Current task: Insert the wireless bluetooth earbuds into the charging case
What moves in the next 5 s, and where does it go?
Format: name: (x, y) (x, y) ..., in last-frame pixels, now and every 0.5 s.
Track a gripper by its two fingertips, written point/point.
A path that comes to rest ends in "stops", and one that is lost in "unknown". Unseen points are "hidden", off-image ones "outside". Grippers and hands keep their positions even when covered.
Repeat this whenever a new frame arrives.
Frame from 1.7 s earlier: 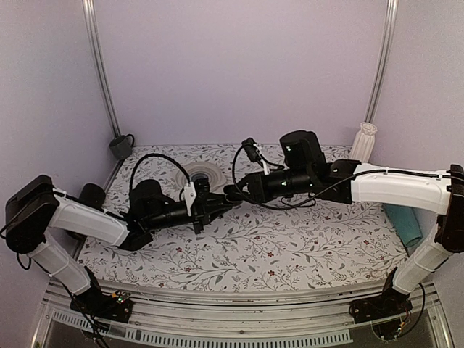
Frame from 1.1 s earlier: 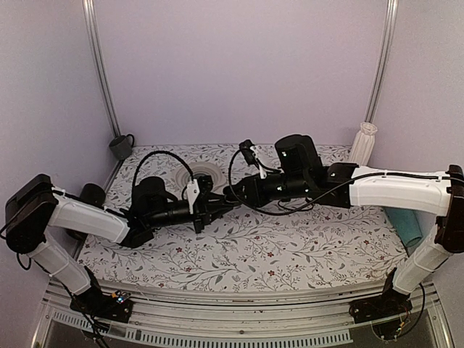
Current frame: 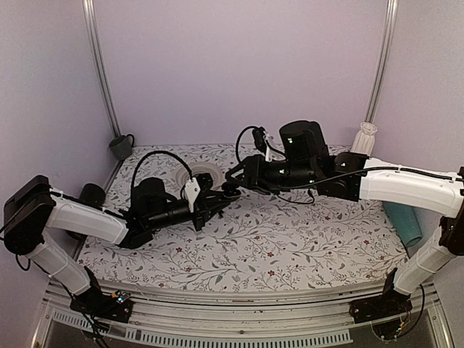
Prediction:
robot's right gripper: (226, 176)/(235, 180) (227, 184)/(236, 187) (226, 189)/(234, 190) (224, 191)/(231, 192) (222, 192)/(229, 193) (225, 193)/(228, 194) (227, 190)/(230, 191) (234, 183)/(237, 183) (239, 184)/(242, 185) stops

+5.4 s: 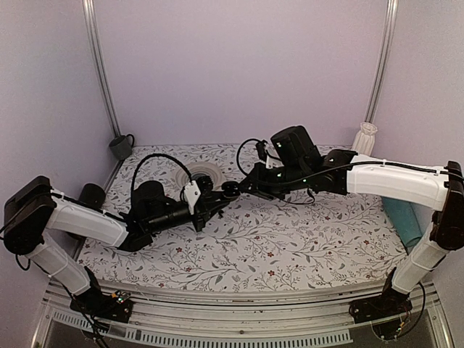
black earbud: (234, 191) (236, 189) (237, 188) (239, 188) (239, 188) (233, 186) (232, 186) (231, 185) (231, 185) stops
robot's right gripper: (240, 187)/(243, 188) (238, 188)/(244, 191) (236, 188)/(246, 191) (236, 178)/(249, 182) (241, 175)/(249, 175) (247, 180)/(251, 177) (242, 192)/(245, 189) (239, 187)/(241, 185) (234, 187)/(236, 185) stops

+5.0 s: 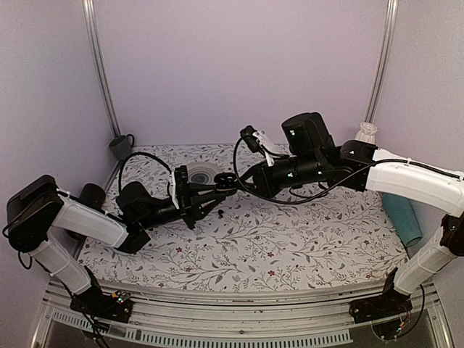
robot's right gripper: (235, 185)/(239, 184) (234, 176)/(245, 173) (227, 173)/(241, 171) (231, 177)/(244, 178) (230, 181)/(243, 181) (241, 168)/(247, 169) (234, 172)/(236, 172) (229, 176)/(231, 175) (227, 178)/(229, 178) (229, 184)/(232, 183) (229, 183)/(232, 183)

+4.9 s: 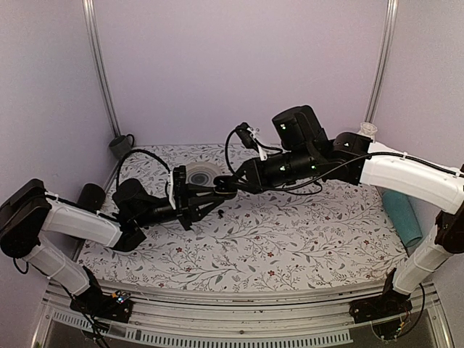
black charging case: (225, 186) (222, 183) (217, 178) (216, 176) (216, 176) (216, 175) (214, 173) (198, 168) (173, 171) (159, 173) (157, 174)
black earbud: (229, 185) (225, 181) (220, 177) (220, 176) hidden hidden (217, 173) (201, 170) (177, 172) (163, 175) (161, 175)
robot's left gripper: (221, 192)/(222, 197) (218, 188)/(220, 194) (212, 184)/(214, 190) (213, 182)/(215, 189) (213, 182)/(215, 189) (213, 182)/(215, 189) (212, 180)/(214, 187) (196, 174)/(199, 180) (169, 177)/(172, 181) (156, 180)/(159, 184) (156, 181)/(159, 185)
robot's right gripper: (229, 184)/(232, 183) (228, 182)/(240, 180) (229, 177)/(240, 185) (223, 173)/(229, 184) (222, 178)/(226, 186) (222, 180)/(225, 186) (221, 176)/(227, 187) (235, 176)/(248, 182) (223, 200)/(237, 201) (217, 209)/(229, 209) (217, 209)/(227, 207)

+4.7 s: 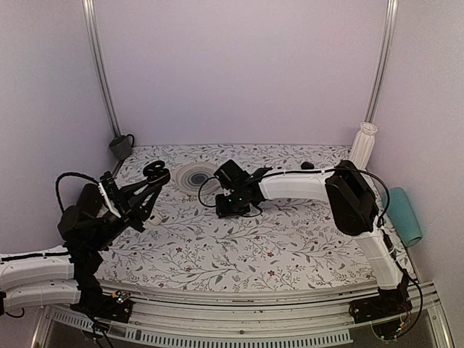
black charging case: (157, 173) (158, 175) (161, 176) (165, 178) (169, 179) (169, 179) (168, 178) stops
black earbud: (220, 213) (220, 213) hidden hidden hidden (246, 240) stops
black earbud: (160, 175) (162, 176) (165, 178) (169, 179) (173, 181) (172, 180) (171, 179) stops
robot's left gripper: (155, 180)/(159, 185) (156, 181)/(160, 186) (159, 183)/(162, 187) (164, 185)/(167, 189) (168, 186)/(171, 190) (167, 185)/(170, 190) (165, 184)/(168, 188) stops
robot's right gripper: (218, 212)/(230, 211) (218, 211)/(228, 208) (217, 213)/(222, 211) (229, 224)/(232, 222) (239, 236)/(248, 232) (236, 225)/(246, 223) (241, 232)/(251, 231) (244, 237)/(252, 235) (242, 235)/(250, 233) (243, 238)/(250, 236) (241, 239)/(248, 237)

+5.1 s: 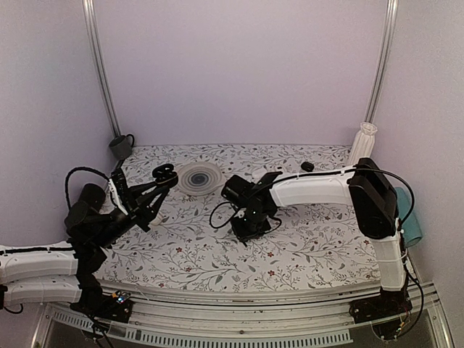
black charging case: (165, 175) (165, 175) (166, 176) (167, 177) (170, 177) (174, 178) (179, 180) (186, 177) (195, 173) (205, 171) (204, 170)
black earbud: (244, 242) (244, 242) (244, 243) (244, 243) (244, 244) (243, 244) (244, 240) (236, 205) (223, 169) (210, 159) hidden
black earbud: (169, 177) (169, 177) (170, 177) (171, 178) (174, 179) (178, 179) (182, 181) (190, 178) (199, 173) (209, 172) hidden
robot's left gripper: (163, 183)/(167, 187) (163, 182)/(166, 186) (165, 183)/(168, 187) (166, 183)/(169, 187) (169, 185)/(172, 189) (173, 184)/(176, 188) (176, 186)/(179, 189) (183, 186)/(186, 190) (194, 178)/(197, 182) (203, 176)/(206, 180) (205, 177)/(208, 181)
robot's right gripper: (241, 239)/(248, 237) (241, 240)/(249, 237) (240, 242)/(247, 239) (241, 243)/(248, 240) (239, 241)/(245, 239) (239, 241)/(244, 239) (243, 239)/(247, 238) (228, 192)/(232, 192) (220, 154)/(224, 154) (205, 151)/(209, 151) (195, 163)/(199, 163)

